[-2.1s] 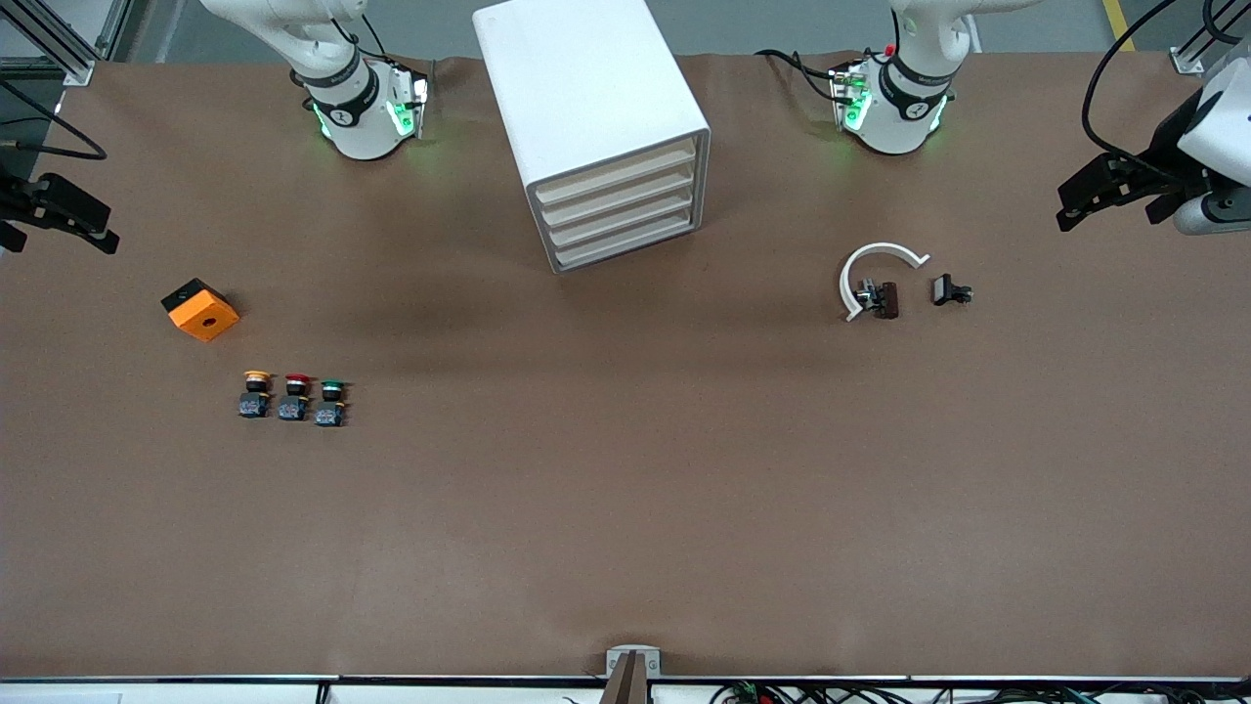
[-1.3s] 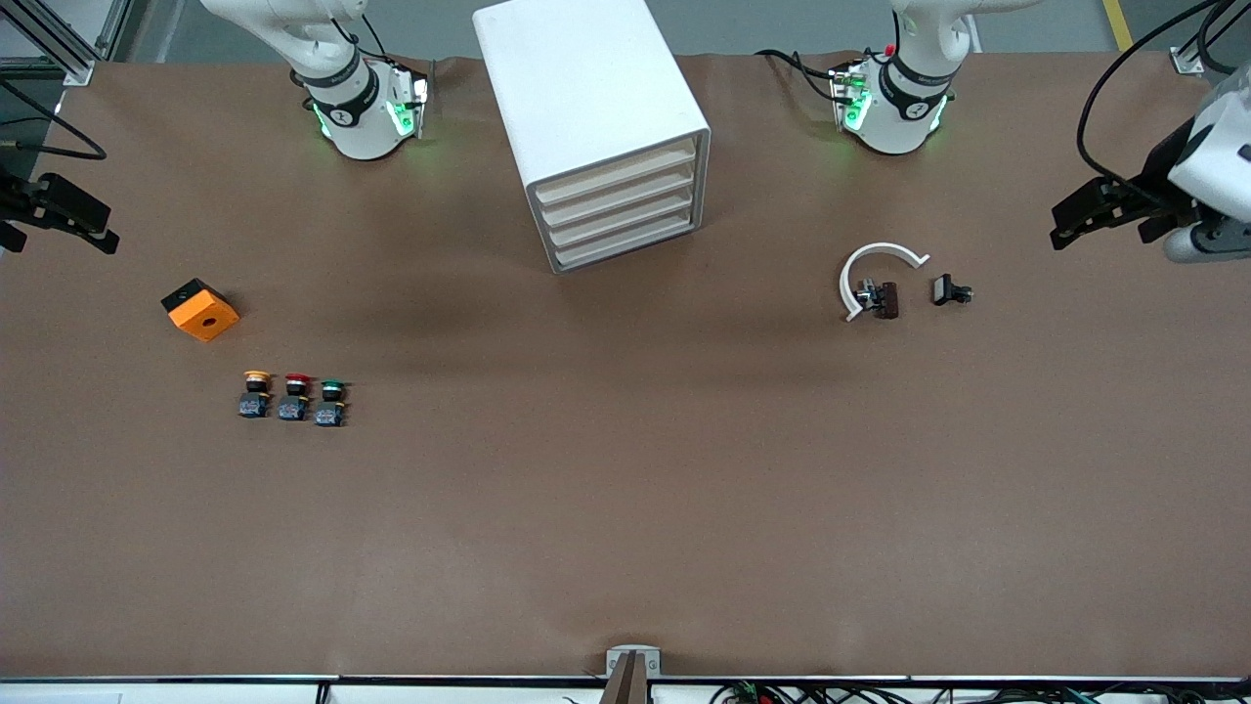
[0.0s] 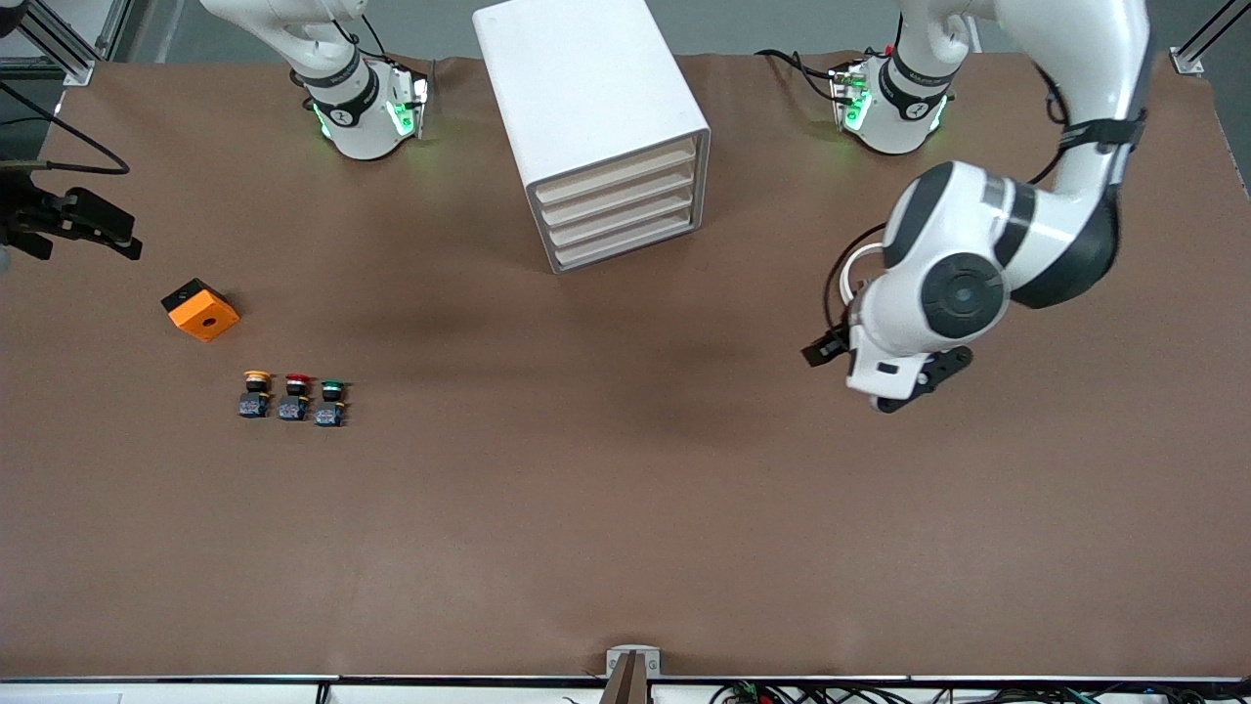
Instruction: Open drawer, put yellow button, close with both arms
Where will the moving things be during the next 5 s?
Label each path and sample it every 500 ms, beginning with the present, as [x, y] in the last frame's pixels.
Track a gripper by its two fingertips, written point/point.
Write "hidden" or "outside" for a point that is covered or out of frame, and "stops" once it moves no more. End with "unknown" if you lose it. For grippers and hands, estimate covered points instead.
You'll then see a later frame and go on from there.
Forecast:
yellow push button: [254, 393] [254, 393] [254, 393] [254, 393] [254, 393] [254, 393] [254, 393] [254, 393] [253, 392] [239, 378] [227, 341]
white drawer: [596, 110] [596, 110] [596, 110] [596, 110] [596, 110] [596, 110] [596, 110] [596, 110] [611, 152] [624, 181] [625, 186]
robot's left gripper: [818, 345]/[870, 311] [732, 342]/[750, 286] [653, 281]/[657, 227] [643, 254]/[641, 207] [630, 227]/[628, 185] [621, 201]/[617, 167] [615, 179]/[614, 171] [615, 180]/[614, 174] [636, 216]/[635, 211] [646, 243]/[646, 237] [646, 268]/[644, 240]
robot's right gripper: [57, 256]/[138, 255] [103, 283]/[175, 283] [145, 326]/[210, 327] [164, 347]/[225, 350] [189, 368]/[244, 373] [212, 391]/[262, 396] [227, 398]/[276, 400] [244, 402]/[271, 403] [246, 403]/[268, 403] [232, 385]/[255, 385] [210, 353]/[236, 355]

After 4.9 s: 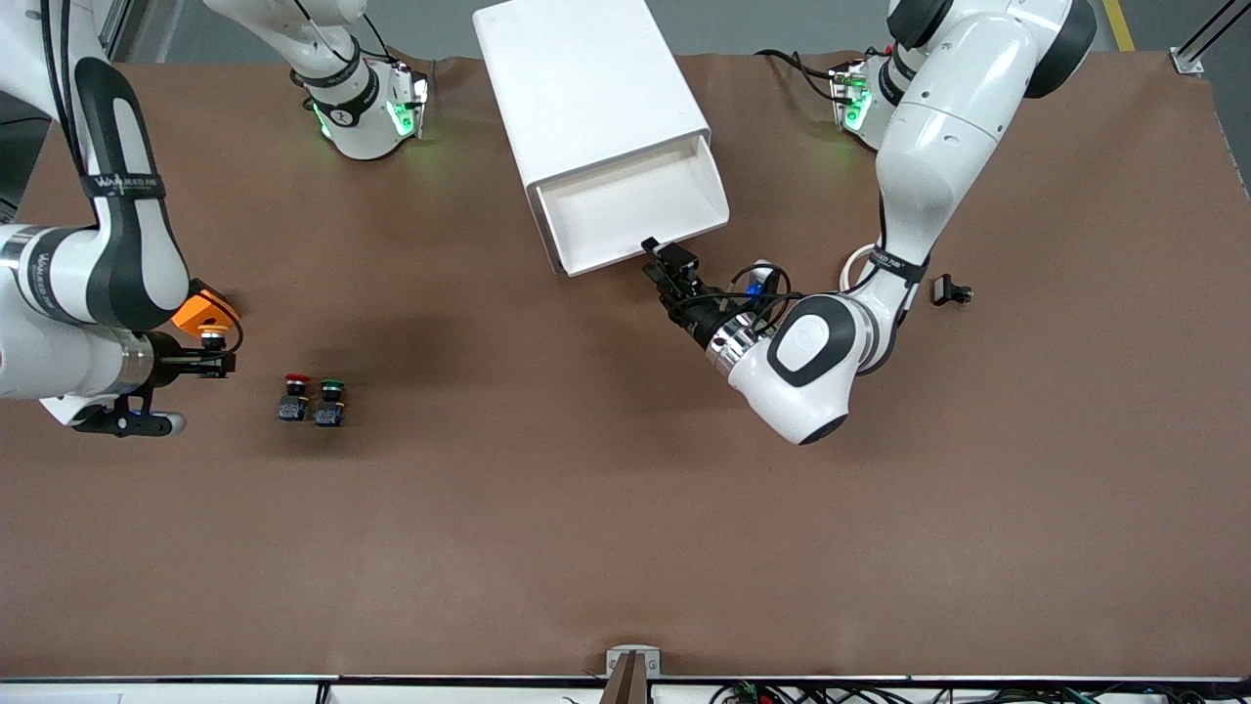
yellow push button: [213, 350] [275, 311] [376, 273] [487, 235] [598, 198] [628, 199] stops
robot's left gripper: [646, 261]/[644, 240] [670, 306]/[666, 260] [757, 353]/[759, 295] [846, 372]/[867, 309] [901, 365]/[948, 311] [914, 347]/[975, 304] [894, 361]/[958, 336] [875, 350]/[942, 337] [824, 332]/[890, 329] [773, 316]/[836, 319] [739, 315]/[800, 315]
robot's right gripper: [208, 359]/[233, 361] [256, 319]/[284, 325] [381, 245]/[406, 261] [546, 163]/[565, 186] [599, 178]/[613, 202] [610, 193]/[624, 216] [618, 198]/[631, 220] [615, 194]/[635, 227] [609, 187]/[640, 237] [556, 175]/[589, 232] [404, 148]/[459, 193]

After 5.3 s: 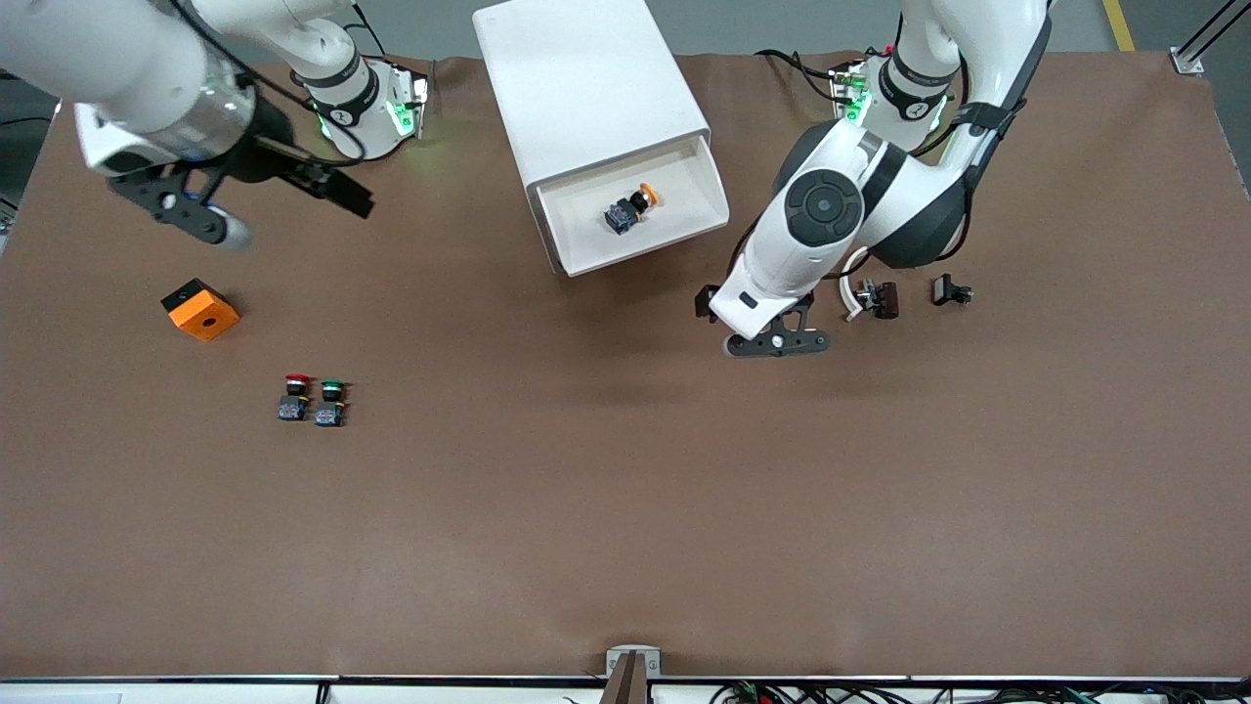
white drawer: [625, 186] [623, 181] [612, 155] [598, 113] stops
robot's left gripper: [713, 315]/[772, 311] [663, 281]/[720, 280] [631, 229]/[686, 225] [616, 195]/[670, 192] [616, 194]/[670, 190] [718, 316]/[775, 297] [909, 387]/[968, 357] [1054, 319]/[1130, 295] [1083, 228]/[1171, 212] [1058, 206]/[1144, 194] [1048, 201]/[1136, 195]
robot's right gripper: [300, 179]/[363, 210] [157, 216]/[225, 225] [61, 234]/[135, 240] [42, 228]/[119, 234] stops

